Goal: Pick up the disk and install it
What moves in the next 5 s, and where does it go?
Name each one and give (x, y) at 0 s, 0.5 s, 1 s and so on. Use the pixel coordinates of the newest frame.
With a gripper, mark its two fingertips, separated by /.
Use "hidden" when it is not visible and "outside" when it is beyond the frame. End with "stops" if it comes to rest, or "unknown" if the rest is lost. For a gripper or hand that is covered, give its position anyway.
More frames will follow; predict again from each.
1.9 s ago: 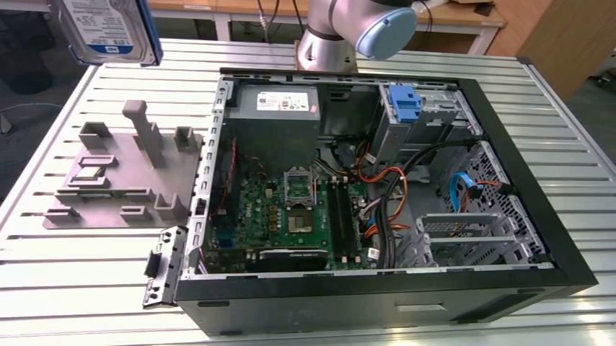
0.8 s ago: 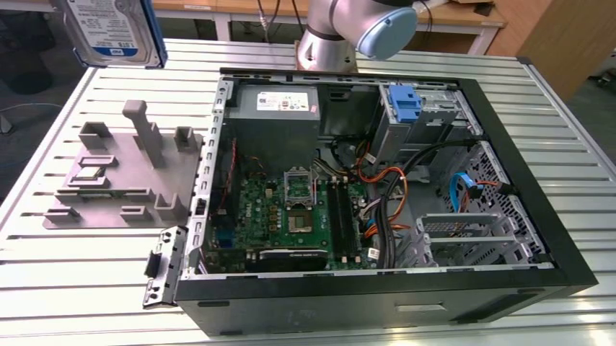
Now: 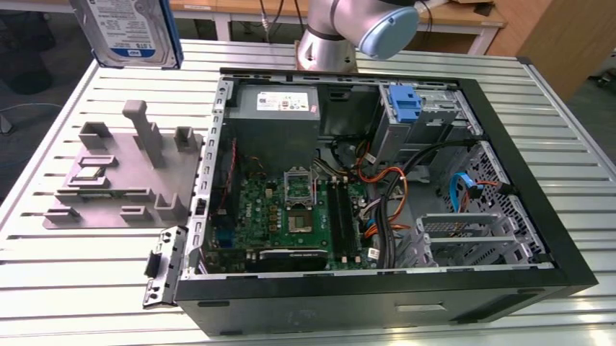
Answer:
hard disk in blue caddy: (126, 18) (132, 18) (141, 18) (148, 19) (154, 19) (160, 19) (167, 19) (175, 19) (181, 19) (187, 19) (194, 19)

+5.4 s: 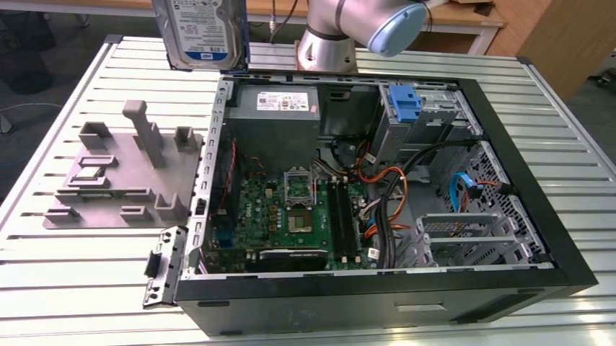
hard disk in blue caddy: (199, 19) (205, 19) (211, 19) (217, 19) (225, 20) (232, 20) (238, 20) (244, 20) (249, 20) (254, 20) (258, 20)

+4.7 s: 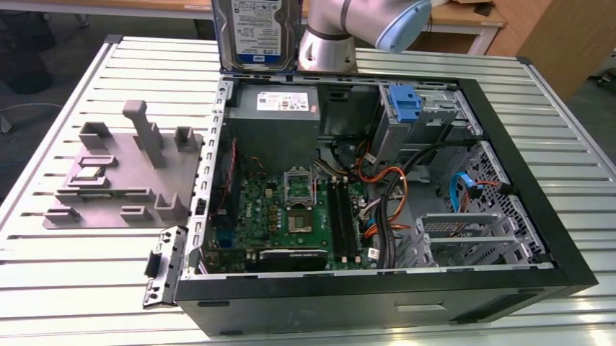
hard disk in blue caddy: (256, 20) (260, 20) (265, 20) (270, 20) (276, 20) (282, 21) (288, 21) (292, 21) (294, 21) (300, 21) (307, 21)

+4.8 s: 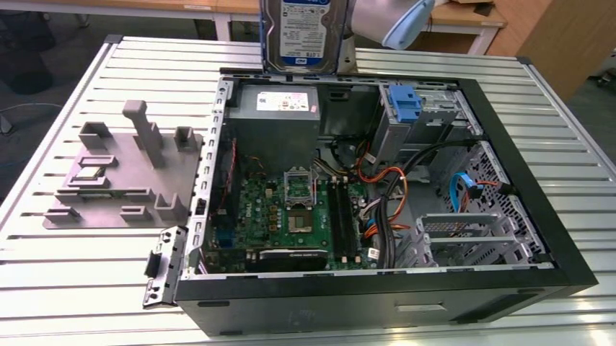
hard disk in blue caddy: (304, 21) (312, 22) (319, 22) (327, 23) (334, 23) (338, 24) (342, 25) (344, 26) stops
gripper: outside outside outside outside outside outside outside outside stops

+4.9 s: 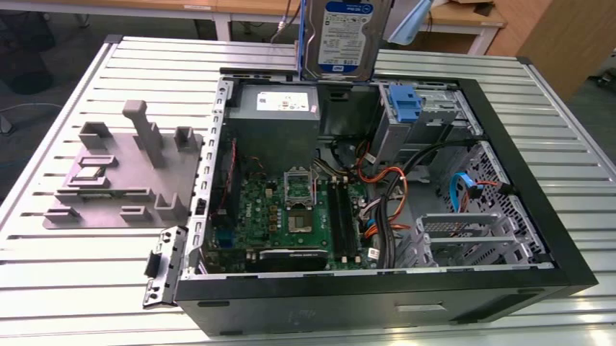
gripper: outside/(349, 1) outside/(349, 3) outside/(350, 5) outside/(350, 6) outside/(350, 7) outside/(350, 8) outside/(351, 9) outside/(352, 9) outside/(352, 9) outside/(352, 9) outside/(358, 10)

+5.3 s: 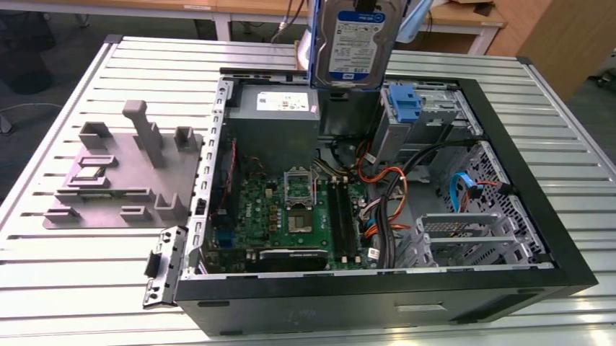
hard disk in blue caddy: (358, 37) (361, 38) (362, 39) (363, 41) (364, 43) (364, 45) (365, 47) (366, 49) (367, 51) stops
gripper: outside/(362, 10) (363, 0)/(366, 11) (364, 2)/(368, 12) (365, 3)/(368, 14) (366, 6)/(369, 16) (366, 8)/(370, 19) (367, 10)/(370, 21) (368, 12)/(371, 23) (368, 14)/(371, 25) stops

